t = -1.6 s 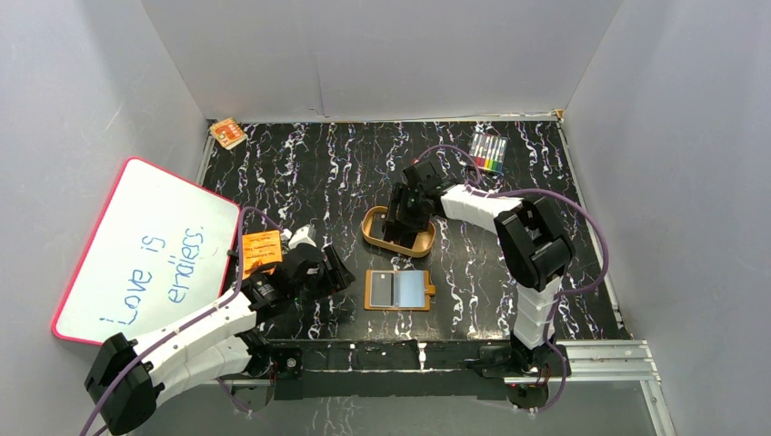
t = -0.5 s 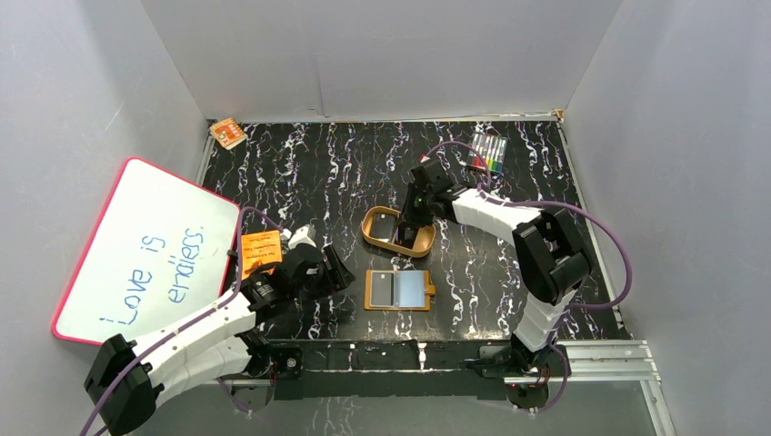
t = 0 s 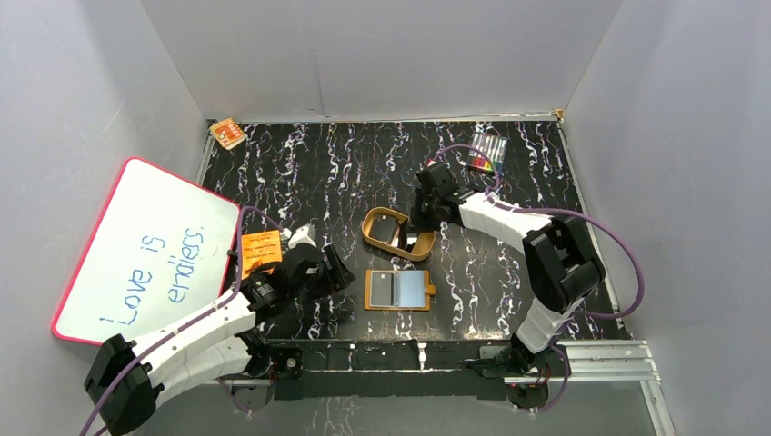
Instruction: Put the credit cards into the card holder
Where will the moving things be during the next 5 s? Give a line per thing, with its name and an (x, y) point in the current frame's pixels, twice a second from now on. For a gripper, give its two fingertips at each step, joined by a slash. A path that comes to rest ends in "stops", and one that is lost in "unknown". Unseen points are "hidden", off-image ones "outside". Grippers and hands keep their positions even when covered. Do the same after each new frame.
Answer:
black credit card: (406, 236) (404, 238) (404, 240) (407, 223) (451, 190) (438, 158) (432, 157) (425, 157) (411, 169) (396, 182) (362, 210)
robot's left gripper: (333, 284)/(353, 277) (333, 284)/(354, 276) (331, 281)/(352, 274) (335, 235)/(361, 226) (384, 209)/(397, 185) (391, 175)/(404, 142) (404, 161)/(414, 129) (415, 157)/(419, 142) (416, 159)/(416, 158) (373, 175)/(374, 174) (354, 195)/(354, 194)
robot's right gripper: (408, 229)/(408, 229) (408, 234)/(409, 234) (408, 234)/(408, 234) (414, 215)/(414, 215) (453, 173)/(453, 173) (446, 159)/(446, 159) (435, 167)/(435, 167) (426, 170)/(426, 170) (418, 182)/(421, 173) (403, 207)/(427, 170) (404, 205)/(427, 190)

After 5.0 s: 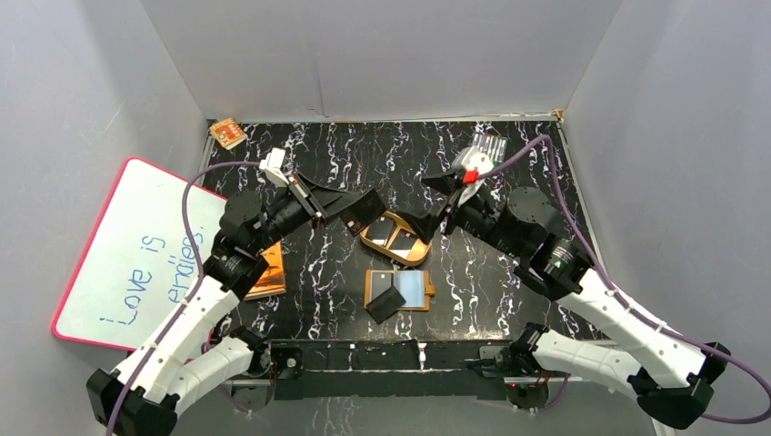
black credit card: (363, 211) (359, 203) (355, 196) (353, 193) (351, 192) (376, 203) (418, 253) (429, 284) (430, 289) (430, 297) (429, 299)
robot's left gripper: (358, 194)/(359, 193) (349, 195)/(349, 194) (345, 180)/(345, 179) (342, 176)/(342, 175) (339, 176)/(339, 175) (339, 178)/(339, 177) (321, 216)/(336, 196) (352, 281)/(380, 274) (369, 279)/(391, 274) stops
robot's right gripper: (397, 208)/(421, 179) (406, 219)/(421, 213) (382, 214)/(383, 215) (364, 202)/(364, 205) (358, 194)/(357, 197) (354, 192)/(354, 192) (396, 203)/(396, 203) (432, 277)/(432, 277) (431, 285)/(431, 285) (433, 286)/(433, 286) (433, 294)/(433, 294)

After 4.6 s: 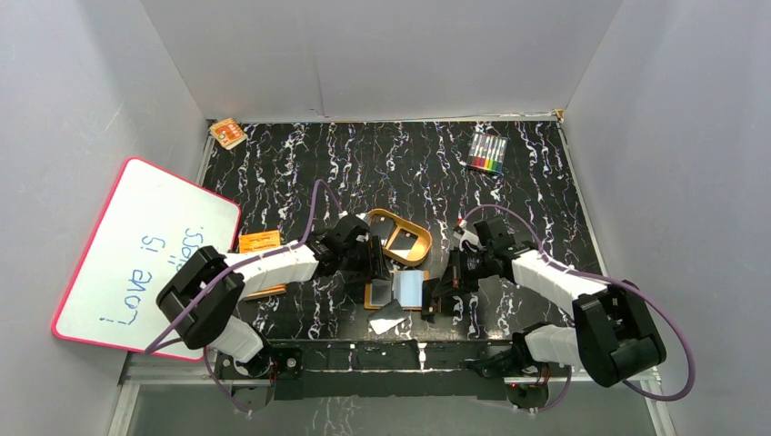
robot's left gripper: (372, 280)/(389, 277) (372, 281)/(389, 278) (378, 266)/(396, 263) (381, 275)/(398, 273) (380, 278)/(398, 275) (384, 278)/(405, 275) (392, 277)/(411, 275) (398, 280)/(403, 280) stops

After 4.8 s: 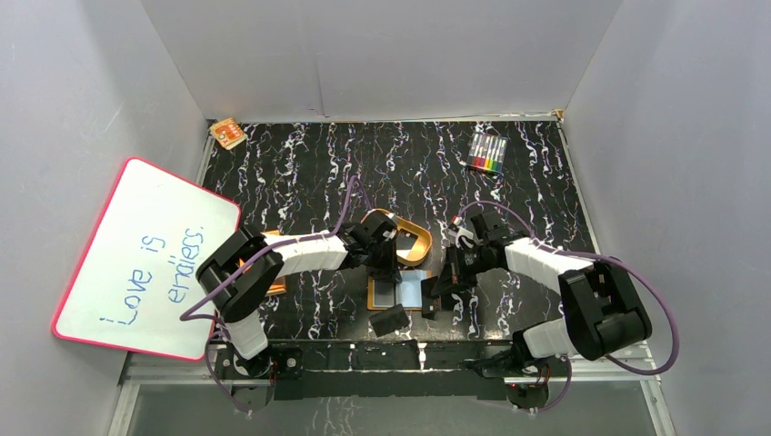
black credit card: (430, 297) (431, 299) (431, 301) (431, 305) (431, 305) (428, 303) (422, 300) (415, 297) (402, 296) (387, 295) (389, 287)
black credit card: (389, 319) (389, 319) (389, 319) (389, 319) (389, 319) (388, 320) (386, 321) (383, 321) (380, 325) stops
robot's left gripper: (398, 280)/(400, 280) (398, 280)/(400, 280) (398, 280)/(400, 280) (398, 280)/(400, 280) (398, 280)/(400, 280) (398, 280)/(400, 280) (387, 281)/(403, 280) (381, 278)/(405, 277) (372, 267)/(397, 265) (355, 284)/(375, 280) (347, 282)/(359, 278)
robot's right gripper: (433, 292)/(433, 292) (433, 291)/(433, 291) (434, 294)/(434, 294) (434, 302)/(434, 302) (435, 302)/(435, 302) (429, 303)/(429, 303) (423, 295)/(423, 295) (412, 292)/(412, 292) (398, 292)/(398, 292) (386, 293)/(386, 293) (393, 275)/(393, 275)

